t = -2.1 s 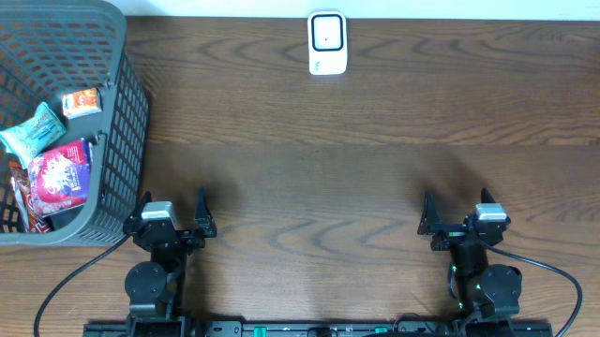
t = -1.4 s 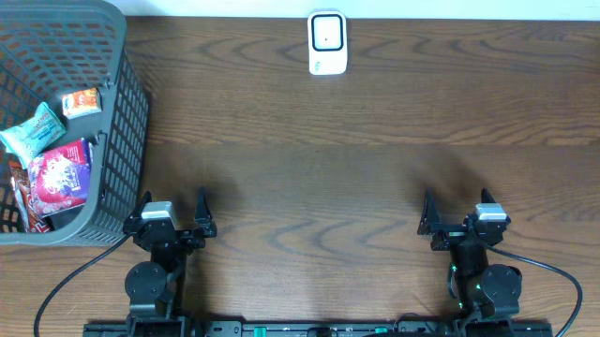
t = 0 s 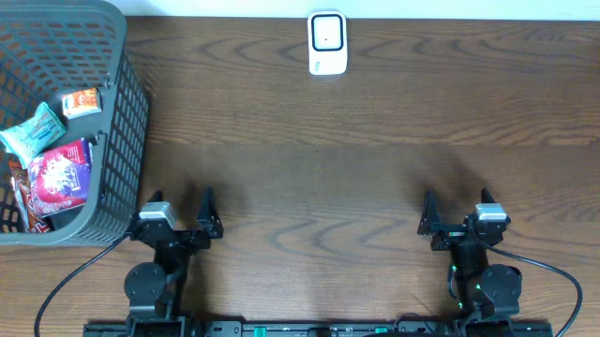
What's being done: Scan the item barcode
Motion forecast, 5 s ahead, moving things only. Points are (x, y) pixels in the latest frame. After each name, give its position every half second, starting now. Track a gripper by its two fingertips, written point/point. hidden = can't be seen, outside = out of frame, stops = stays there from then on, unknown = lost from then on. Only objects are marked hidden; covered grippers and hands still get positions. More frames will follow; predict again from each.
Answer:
pink and purple packet: (60, 177) (60, 177) (60, 177) hidden (60, 177) (60, 177) (60, 177) (60, 177) (59, 178) (59, 179) (55, 150)
left gripper: (157, 190)/(209, 187) (150, 169)/(211, 183) (73, 78)/(146, 80) (22, 24)/(77, 18) (7, 63)/(37, 46) (23, 102)/(55, 88) (39, 141)/(73, 129) (55, 155)/(86, 146) (58, 160)/(89, 153) (63, 163)/(87, 155) (59, 141)/(76, 134)

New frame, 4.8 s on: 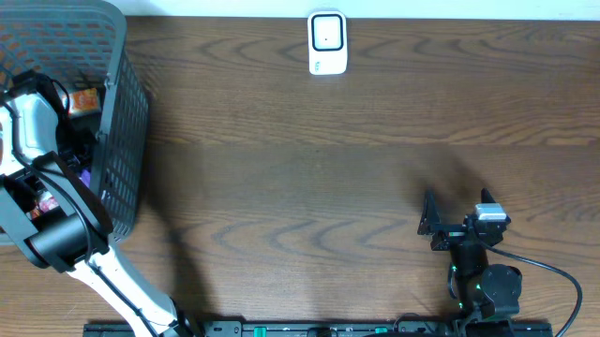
pink and purple packet: (59, 180) (48, 106) (129, 47) (249, 59) (335, 132) (367, 156) (371, 158) stops
teal wipes packet: hidden (49, 139) (62, 139) (67, 139) (67, 139) (67, 139) (67, 139) (67, 139) (67, 139) (67, 139) (71, 146)
left gripper: (67, 162)/(84, 156) (45, 109)/(64, 101) (112, 58)/(127, 46) (242, 73)/(253, 56) (338, 135)/(352, 127) (342, 112)/(359, 96) (128, 47)/(155, 36) (65, 73)/(92, 60) (53, 124)/(77, 105) (59, 117)/(83, 96) (66, 142)/(89, 125)

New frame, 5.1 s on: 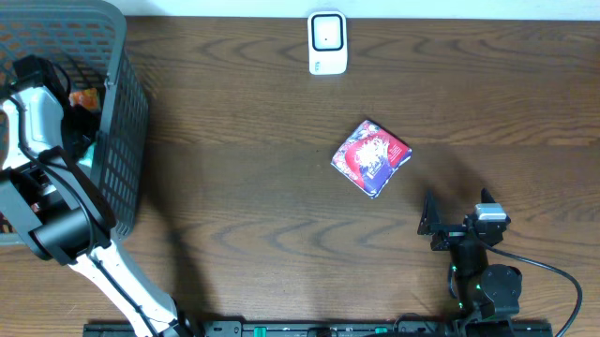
teal wipes packet: (72, 148) (70, 152) (72, 153) (73, 152) (21, 66) (114, 65) (208, 65) (285, 74) (299, 129) (315, 164) (315, 164)
left gripper: (67, 148)/(90, 133) (68, 143)/(90, 126) (70, 146)/(92, 129) (73, 148)/(84, 140) (22, 77)/(36, 67) (114, 78)/(125, 67) (206, 80)/(214, 67) (283, 88)/(289, 73) (299, 129)/(310, 122) (285, 113)/(312, 100) (133, 73)/(160, 64)

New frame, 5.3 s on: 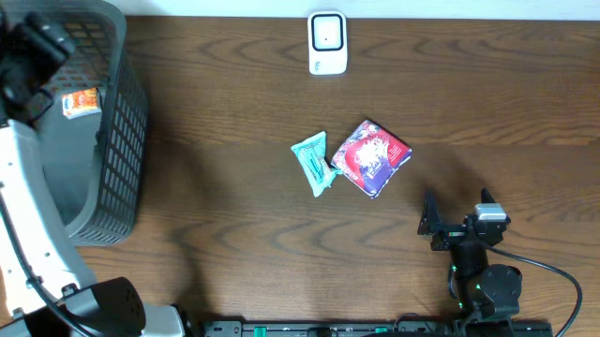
left gripper: (42, 49)/(68, 42) (43, 73)/(69, 59) (44, 96)/(69, 77) (47, 100)/(72, 80) (50, 104)/(74, 84) (52, 108)/(77, 88) (55, 112)/(79, 93) (57, 115)/(81, 96) (60, 116)/(83, 96) (61, 112)/(84, 92) (71, 114)/(92, 94)

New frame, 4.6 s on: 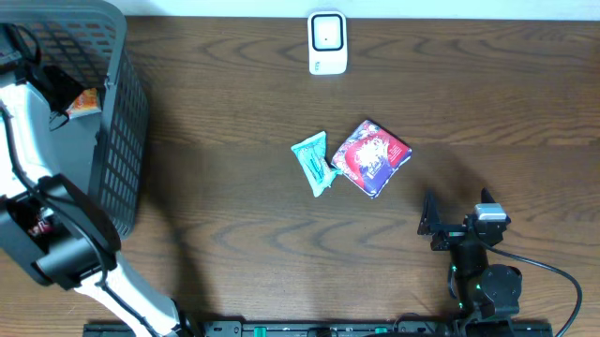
small orange tissue pack: (82, 103) (82, 103) hidden hidden (86, 119) (85, 120) hidden (60, 40) (248, 84) (318, 141) (302, 161)
left gripper: (61, 110)/(83, 90) (73, 115)/(94, 95) (81, 120)/(98, 100) (81, 123)/(97, 107) (81, 124)/(95, 111) (68, 112)/(81, 102) (34, 85)/(50, 74) (52, 56)/(66, 48) (235, 101)/(244, 87) (308, 135)/(320, 122) (280, 115)/(292, 95)

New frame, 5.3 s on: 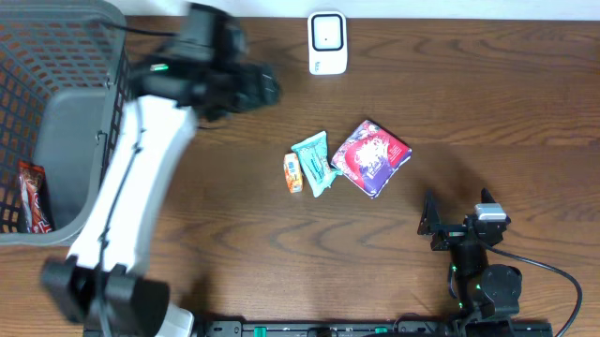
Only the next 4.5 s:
red-brown snack bar: (33, 198) hidden (33, 198) hidden hidden (33, 198) (44, 188) (57, 125) (166, 86) (287, 114)
left gripper: (263, 103)/(275, 79) (105, 86)/(126, 65) (36, 125)/(59, 107) (42, 172)/(64, 147) (43, 179)/(66, 157) (44, 186)/(68, 167) (47, 186)/(66, 173) (58, 133)/(75, 125) (163, 101)/(174, 88) (282, 116)/(291, 104)

